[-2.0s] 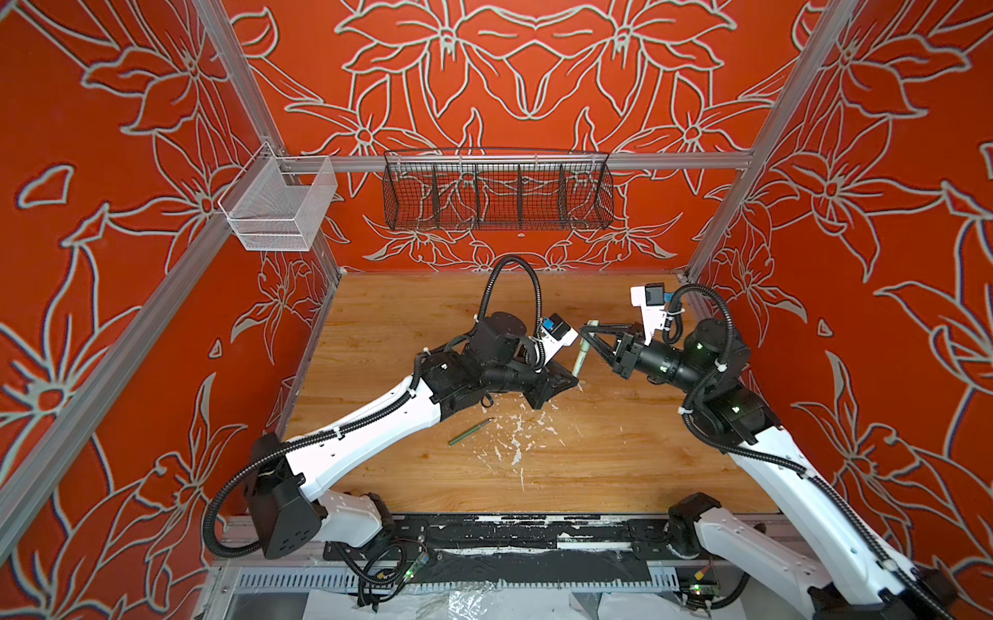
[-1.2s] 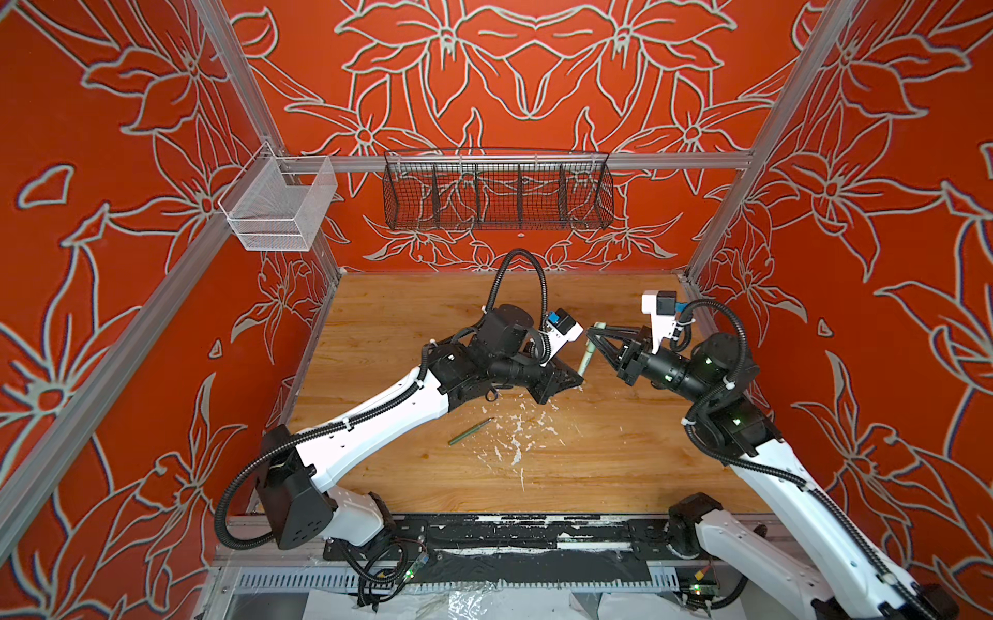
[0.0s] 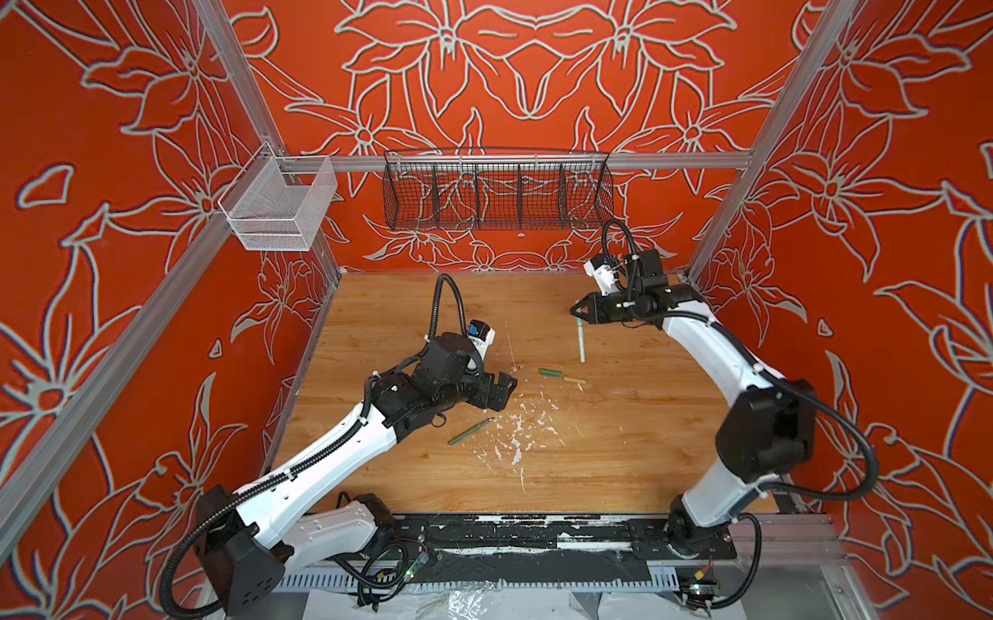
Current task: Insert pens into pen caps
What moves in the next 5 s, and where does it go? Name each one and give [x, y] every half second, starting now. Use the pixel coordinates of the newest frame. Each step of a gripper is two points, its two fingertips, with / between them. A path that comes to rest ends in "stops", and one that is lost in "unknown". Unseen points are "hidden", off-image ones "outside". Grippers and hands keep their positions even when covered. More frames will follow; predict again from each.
light green capped pen: [580, 336] [616, 352] [617, 354] [618, 357] hidden hidden hidden [618, 357] [618, 357] hidden [618, 357]
left gripper: [506, 374]/[517, 383] [493, 383]/[506, 391] [492, 385]/[503, 392] [490, 388]/[500, 397] [488, 396]/[493, 416] [485, 398]/[488, 420] [478, 398]/[482, 420] stops
right gripper: [574, 307]/[573, 313] [610, 327]/[610, 333] [611, 330]/[614, 337] [606, 338]/[612, 344] [582, 362]/[585, 370] [559, 368]/[561, 377] [541, 363]/[545, 372] [532, 362]/[538, 372] [531, 369]/[537, 378] [537, 377]/[545, 386] [543, 377]/[551, 383]

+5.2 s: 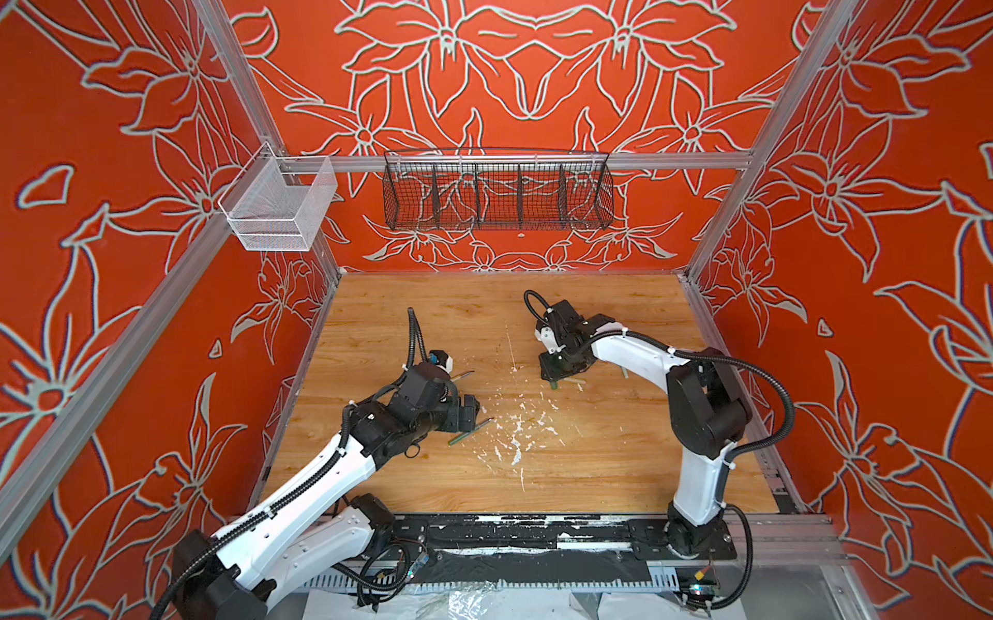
dark green pen cap: [552, 380] [552, 380] [554, 380] [555, 380] [553, 374] [542, 367] [532, 363] [532, 363] hidden hidden hidden
left gripper: [472, 397]/[476, 420] [470, 399]/[475, 423] [471, 400]/[476, 423] [474, 401]/[478, 424] [487, 414]/[484, 438] [492, 412]/[487, 438] [490, 407]/[486, 434] [480, 407]/[477, 435] stops
right gripper: [545, 375]/[552, 380] [547, 372]/[555, 377] [548, 373]/[557, 377] [549, 374]/[558, 377] [547, 367]/[556, 372] [545, 362]/[553, 368] [539, 356]/[547, 364] [531, 357]/[537, 365] [525, 370]/[532, 377] stops

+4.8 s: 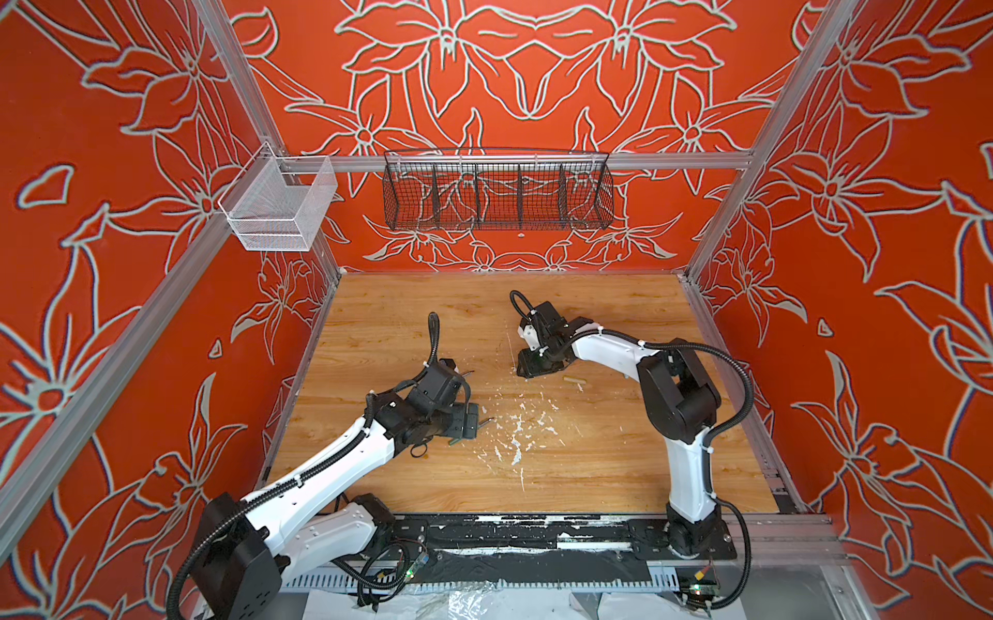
right gripper: [518, 370]/[526, 378] [526, 362]/[532, 368] [524, 367]/[532, 374] [516, 354]/[524, 358] [518, 346]/[527, 350] [514, 352]/[525, 353] stops

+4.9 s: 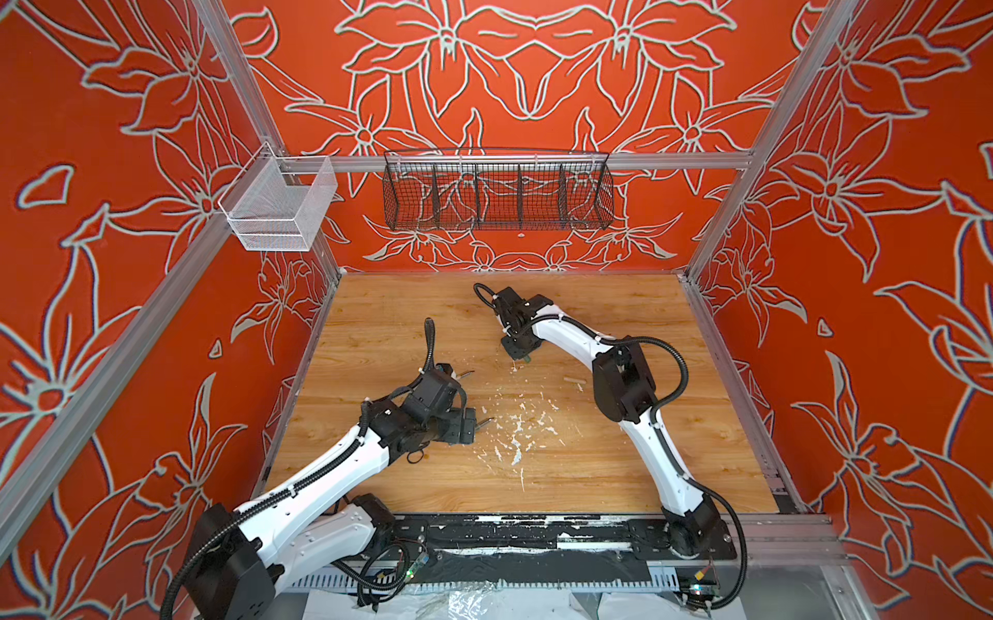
dark green pen: [469, 431] [469, 431] [469, 431] [469, 431] hidden [479, 440] [489, 445] [493, 446] [495, 448] [496, 448] [506, 434]
dark green pen cap: [523, 357] [526, 356] [529, 355] [530, 355] [532, 356] [536, 357] [543, 353] [546, 357] [552, 350] [555, 353] [566, 347]
left gripper: [475, 411]/[472, 440] [480, 415]/[476, 443] [485, 419]/[480, 446] [492, 421]/[485, 445] [491, 428]/[484, 447] [483, 438]/[489, 447] [486, 448]/[495, 453] [489, 452]/[498, 455] [492, 457]/[501, 462] [493, 456]/[503, 460] [506, 442]/[515, 446]
right gripper: [512, 358]/[524, 355] [516, 355]/[527, 354] [520, 352]/[530, 354] [524, 349]/[532, 353] [526, 349]/[533, 355] [530, 349]/[537, 355] [537, 345]/[543, 351] [541, 349]/[547, 356] [548, 341]/[552, 349] [551, 344]/[555, 350] [565, 336]/[566, 343]

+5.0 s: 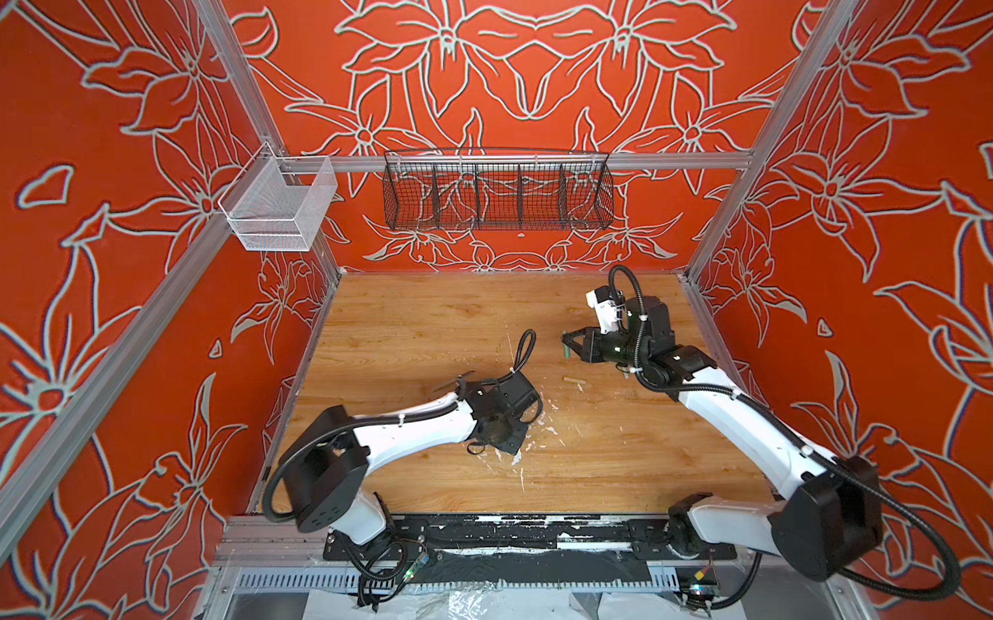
dark green pen: [506, 434] [555, 392] [564, 385] [570, 381] [571, 378] [571, 377] [570, 377] [568, 375] [568, 371] [567, 365] [569, 358]
dark green pen cap: [566, 347] [599, 313] [596, 321] [594, 327] [596, 333] [595, 334] [593, 335] [591, 336] [587, 336] stops
left gripper: [506, 442]/[515, 446] [549, 398]/[555, 405] [556, 392]/[562, 398] [562, 388]/[568, 394] [562, 388]/[568, 394] [562, 386]/[568, 393] [561, 386]/[567, 392] [559, 384]/[565, 390] [557, 381]/[564, 387] [557, 375]/[563, 381] [558, 369]/[564, 375]
right gripper: [565, 336]/[566, 343] [602, 304]/[597, 310] [600, 312]/[596, 318] [599, 319]/[595, 324] [600, 324]/[597, 330] [599, 325]/[596, 330] [598, 326]/[595, 331] [595, 326]/[592, 333] [592, 327]/[589, 333] stops

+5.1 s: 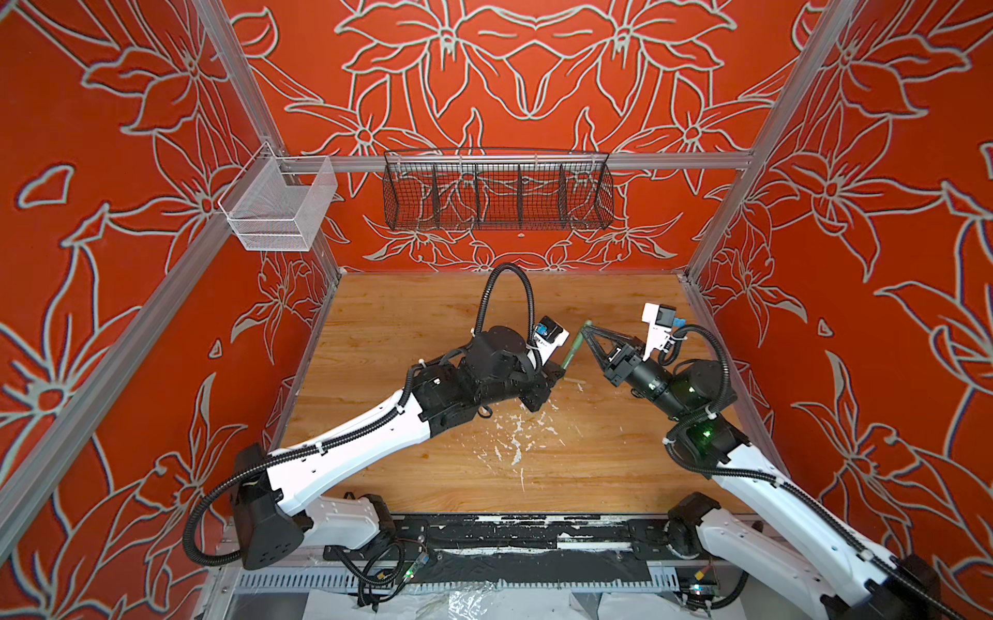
dark green pen: [569, 357] [573, 343] [569, 349] [569, 349] [569, 350] [569, 350] [569, 350] [569, 350] [576, 342] [571, 338] [563, 337]
left gripper: [559, 367]/[565, 374] [563, 352]/[569, 358] [560, 360]/[566, 366] [559, 360]/[565, 366] [560, 360]/[566, 366] [560, 360]/[566, 366] [560, 360]/[566, 366] [560, 360]/[566, 366] [565, 351]/[571, 357] [561, 348]/[567, 354] [554, 347]/[560, 354]
right gripper: [586, 326]/[583, 332] [588, 333]/[580, 341] [619, 310]/[604, 316] [605, 321]/[594, 325] [589, 326]/[580, 330] [583, 323]/[575, 327] [582, 320]/[574, 324] [582, 318]/[575, 324] [589, 310]/[583, 315] [584, 309]/[579, 314] [575, 310]/[571, 316]

